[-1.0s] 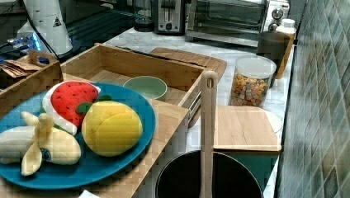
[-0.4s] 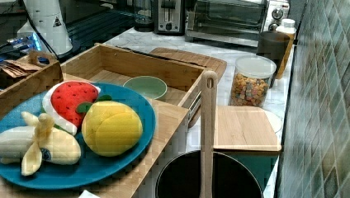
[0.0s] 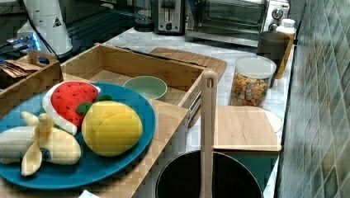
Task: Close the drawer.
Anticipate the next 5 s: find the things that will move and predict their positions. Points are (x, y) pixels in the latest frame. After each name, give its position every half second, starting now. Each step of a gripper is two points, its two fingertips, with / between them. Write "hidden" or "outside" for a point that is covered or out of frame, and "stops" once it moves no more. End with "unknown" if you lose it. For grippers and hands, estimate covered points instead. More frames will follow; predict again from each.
wooden drawer: (135, 80) (135, 80) (135, 80) (135, 80) (135, 80) (135, 80) (128, 85) (120, 92) (112, 98) (104, 107) (100, 113)
black robot gripper: outside outside (178, 40)/(181, 40) (177, 47)/(180, 47) (176, 54)/(179, 54) (175, 60)/(178, 61) (167, 67)/(171, 68) (158, 74)/(161, 75) (148, 81)/(152, 83) (141, 92)/(145, 94) (138, 99)/(142, 100)

